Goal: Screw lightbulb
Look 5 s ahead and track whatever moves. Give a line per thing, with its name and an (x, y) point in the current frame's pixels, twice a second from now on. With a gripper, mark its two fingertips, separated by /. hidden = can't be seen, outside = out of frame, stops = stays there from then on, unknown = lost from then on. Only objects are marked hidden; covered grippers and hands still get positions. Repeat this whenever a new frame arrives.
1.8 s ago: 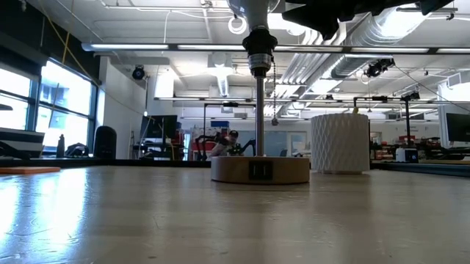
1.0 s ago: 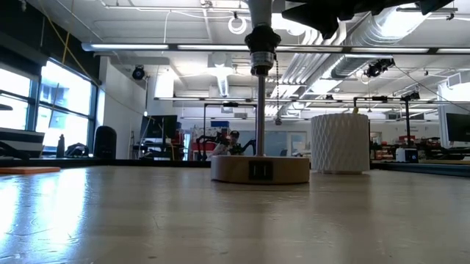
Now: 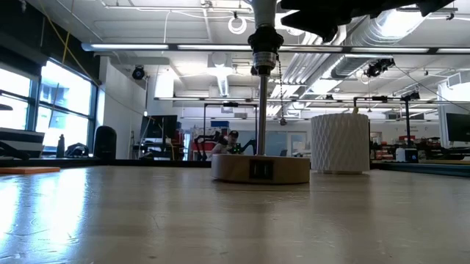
table lamp with round wooden base: (263, 106) (262, 106) (260, 105) (253, 101) (247, 98) (255, 108) stops
white lightbulb: (264, 9) (263, 9) (259, 9) (255, 7) (251, 5) (258, 5) hidden hidden hidden hidden hidden
robot's right gripper: (281, 7)/(281, 22) (271, 10)/(269, 28) (253, 3)/(251, 16) outside/(250, 9) outside/(245, 4) outside/(246, 5) outside outside outside outside outside

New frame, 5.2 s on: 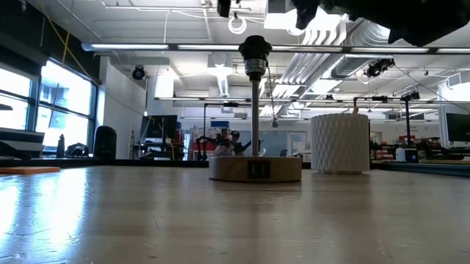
table lamp with round wooden base: (256, 109) (256, 109) (256, 109) (256, 109) (256, 109) (256, 109) (258, 107) (265, 104) (261, 101) (256, 99) (256, 99)
white lightbulb: hidden hidden (265, 2) (264, 4) hidden (259, 11) (262, 10) (268, 7) (269, 3) (264, 2) (259, 2)
robot's left gripper: outside (276, 4)/outside (271, 15)/(276, 6) (270, 17)/(274, 9) (211, 65)/(221, 61) (235, 72)/(249, 65) (259, 71)/(272, 66) (285, 60)/(291, 52) (269, 57)/(271, 48) stops
robot's right gripper: outside outside outside outside outside/(245, 5) (249, 4)/(244, 16) (248, 6)/(243, 18) outside outside outside outside

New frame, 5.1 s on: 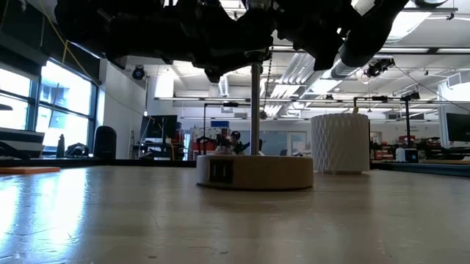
table lamp with round wooden base: (256, 99) (256, 99) (248, 101) (244, 103) (241, 104) (240, 106) (238, 104) (240, 101) (245, 97) (243, 95) (238, 99)
white lightbulb: (258, 2) (256, 2) (253, 4) (248, 5) (242, 6) (242, 8) (239, 7) (240, 4) (244, 1) hidden hidden
robot's left gripper: (270, 54)/(271, 44) (269, 53)/(271, 43) (260, 57)/(265, 49) (255, 57)/(260, 50) (250, 61)/(257, 54) (246, 65)/(254, 59) (243, 65)/(256, 55) (248, 57)/(254, 52) (254, 55)/(258, 47) (254, 58)/(256, 47) (244, 69)/(251, 61)
robot's right gripper: outside outside/(233, 0) (239, 7)/(232, 19) (235, 8)/(234, 20) (224, 20)/(225, 30) (224, 29)/(227, 38) (224, 20)/(225, 30) (225, 3)/(223, 15) outside outside outside

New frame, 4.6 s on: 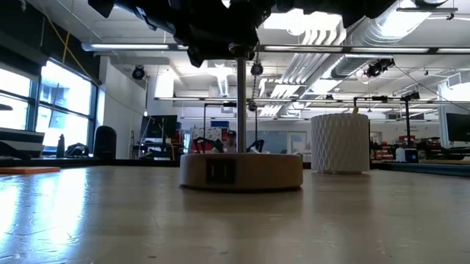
table lamp with round wooden base: (242, 95) (237, 100) (235, 103) (236, 103) (236, 103) (236, 103) (236, 103) (237, 103) (239, 104) (242, 105) (249, 106)
robot's left gripper: (252, 62)/(254, 52) (243, 68)/(250, 62) (234, 72)/(240, 69) (230, 73)/(236, 71) (224, 62)/(230, 60) outside outside outside outside outside outside
robot's right gripper: outside outside/(219, 2) outside/(220, 9) outside/(220, 3) (225, 8)/(226, 20) (227, 10)/(228, 22) (227, 16)/(228, 28) (229, 21)/(229, 35) outside/(239, 15) outside/(262, 14) outside

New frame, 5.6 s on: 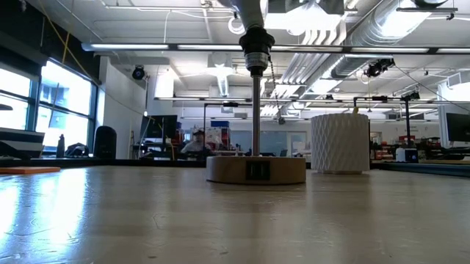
table lamp with round wooden base: (256, 106) (256, 106) (257, 106) (258, 106) (259, 106) (258, 106) (257, 106) (254, 97) (249, 83) (242, 87) (235, 101)
white lightbulb: (249, 9) (251, 9) (256, 9) (261, 9) (262, 9) (261, 9) (260, 9) (258, 6) (257, 1) (248, 6) (244, 7)
robot's left gripper: outside outside outside outside (227, 29)/(228, 28) (249, 23)/(254, 2) (273, 22)/(282, 7) (269, 17)/(275, 8) outside (256, 19)/(261, 9) (256, 18)/(262, 8)
robot's right gripper: outside outside outside outside outside outside outside outside outside (300, 13)/(296, 24) (266, 50)/(266, 61)

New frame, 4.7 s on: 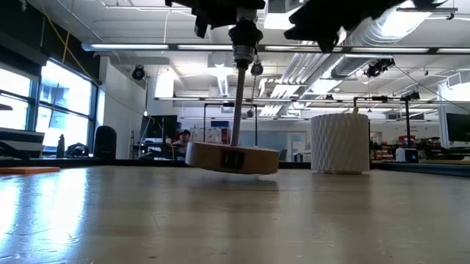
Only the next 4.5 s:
table lamp with round wooden base: (239, 98) (233, 103) (227, 109) stops
white lightbulb: (248, 6) (241, 7) (235, 9) (234, 10) (238, 11) (241, 12) (241, 10) (239, 10) (237, 10) (234, 10)
robot's left gripper: (257, 17)/(262, 7) (253, 16)/(258, 7) (241, 30)/(247, 23) (238, 36)/(244, 30) (235, 42)/(243, 34) (235, 41)/(243, 32) (233, 29)/(240, 21) (229, 20)/(235, 14) (222, 12)/(226, 3) (230, 33)/(234, 24)
robot's right gripper: (289, 25)/(285, 38) (256, 56)/(256, 67) (255, 56)/(255, 67) (255, 53)/(255, 65) (253, 45)/(253, 57) (253, 45)/(253, 57) (253, 45)/(253, 57) (253, 45)/(253, 57) (251, 35)/(251, 48) (251, 35)/(251, 48)

